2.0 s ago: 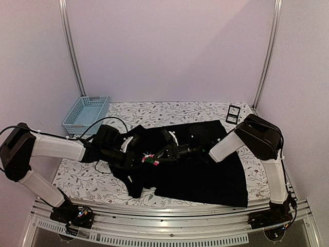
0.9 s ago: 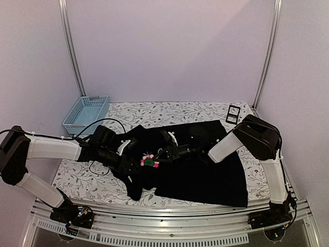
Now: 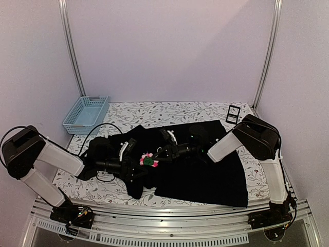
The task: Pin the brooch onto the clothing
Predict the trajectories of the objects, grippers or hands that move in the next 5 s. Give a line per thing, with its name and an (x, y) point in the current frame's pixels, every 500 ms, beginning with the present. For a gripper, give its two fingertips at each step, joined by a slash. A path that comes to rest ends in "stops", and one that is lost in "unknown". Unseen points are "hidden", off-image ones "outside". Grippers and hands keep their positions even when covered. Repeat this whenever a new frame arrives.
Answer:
pink flower brooch: (149, 161) (149, 160) (149, 160) (149, 156) (146, 153) (144, 151) stops
robot's left gripper: (143, 166)/(148, 172) (146, 162)/(147, 164) (147, 163)/(147, 163) (146, 160)/(147, 160) (143, 155)/(143, 155) (140, 153)/(141, 154) (140, 154)/(141, 154) (140, 153)/(141, 153) (140, 151)/(141, 153) (142, 150)/(142, 152) (143, 153)/(143, 156)
robot's right gripper: (153, 159)/(153, 159) (153, 159)/(153, 159) (153, 158)/(153, 158) (154, 153)/(157, 154) (145, 160)/(151, 155) (141, 155)/(143, 152) (142, 154)/(143, 152) (143, 153)/(143, 152) stops

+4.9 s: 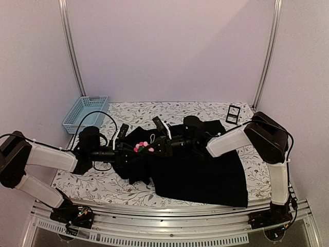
robot's left gripper: (142, 153)/(143, 156) (144, 153)/(144, 154) (144, 156)/(145, 157) (144, 156)/(144, 158) (144, 156)/(144, 157) (144, 157)/(144, 158) stops

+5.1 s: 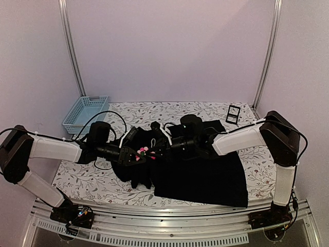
pink flower brooch: (145, 154) (145, 153) (145, 153) (144, 153) (144, 153) (145, 154) (146, 155) (148, 156) stops
robot's left gripper: (145, 159)/(145, 159) (145, 158)/(146, 159) (145, 158)/(146, 159) (145, 159)/(146, 159) (145, 157)/(146, 158) (145, 157)/(146, 158) (146, 155)/(147, 158) (143, 156)/(145, 159) (142, 159)/(143, 160) (143, 159)/(145, 159) (138, 164)/(141, 164)
robot's right gripper: (145, 154)/(146, 153) (145, 154)/(145, 153) (145, 154)/(145, 153) (145, 154)/(145, 153) (144, 153)/(144, 152) (145, 153)/(145, 152) (145, 153)/(145, 153) (149, 156)/(149, 155) stops

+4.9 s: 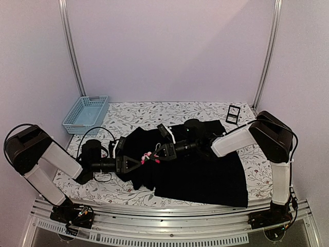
robot's left gripper: (138, 164)/(141, 163) (141, 163)/(144, 164) (143, 162)/(146, 164) (147, 162)/(148, 162) (148, 162)/(148, 162) (149, 161)/(150, 161) (151, 160)/(151, 160) stops
robot's right gripper: (151, 156)/(152, 156) (150, 155)/(150, 155) (151, 155)/(151, 155) (151, 157)/(151, 157) (153, 159)/(154, 159) (162, 160)/(162, 154) (157, 157)/(156, 153) (153, 158)/(153, 156) stops

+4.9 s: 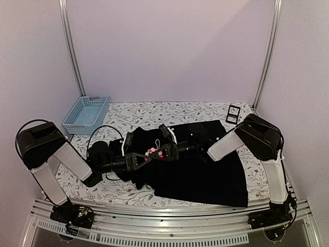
robot's right gripper: (151, 156)/(151, 156) (152, 155)/(152, 155) (153, 155)/(153, 155) (153, 155)/(153, 155) (155, 156)/(155, 156) (155, 155)/(155, 154) (155, 155)/(155, 154) (158, 152)/(157, 151) (155, 159)/(155, 158) stops

